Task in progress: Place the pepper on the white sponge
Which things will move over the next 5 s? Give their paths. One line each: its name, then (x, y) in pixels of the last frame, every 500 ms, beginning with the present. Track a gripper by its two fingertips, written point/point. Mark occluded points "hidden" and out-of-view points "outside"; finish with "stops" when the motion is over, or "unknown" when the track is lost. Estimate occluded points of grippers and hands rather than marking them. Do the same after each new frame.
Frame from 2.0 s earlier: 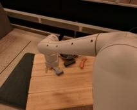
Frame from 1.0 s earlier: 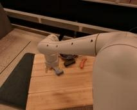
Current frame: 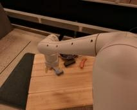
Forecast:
red pepper: (83, 63) (83, 63) (83, 63) (83, 63) (83, 63) (83, 63) (83, 63) (83, 63) (83, 63) (83, 63) (79, 60)
robot's right gripper: (47, 72)/(61, 71) (55, 65)/(67, 63) (60, 58)/(73, 56) (69, 58)/(80, 61) (81, 61)/(92, 65) (81, 62)/(92, 64) (81, 62)/(91, 64) (79, 62)/(89, 63) (80, 64)/(86, 65) (83, 64)/(84, 64) (81, 62)/(82, 63)

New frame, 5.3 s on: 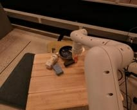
red pepper: (76, 58) (65, 55) (57, 58) (53, 63) (55, 65) hidden hidden (54, 68) hidden hidden hidden
robot's right gripper: (75, 59)/(76, 59) (64, 55)/(65, 55) (55, 59)/(55, 59) (52, 65)/(53, 65) (53, 66)/(54, 66) (60, 65)/(61, 65) (58, 64)/(58, 64) (54, 68)/(55, 68) (55, 70)/(56, 69) (53, 72)/(60, 69) (51, 73)/(61, 67)

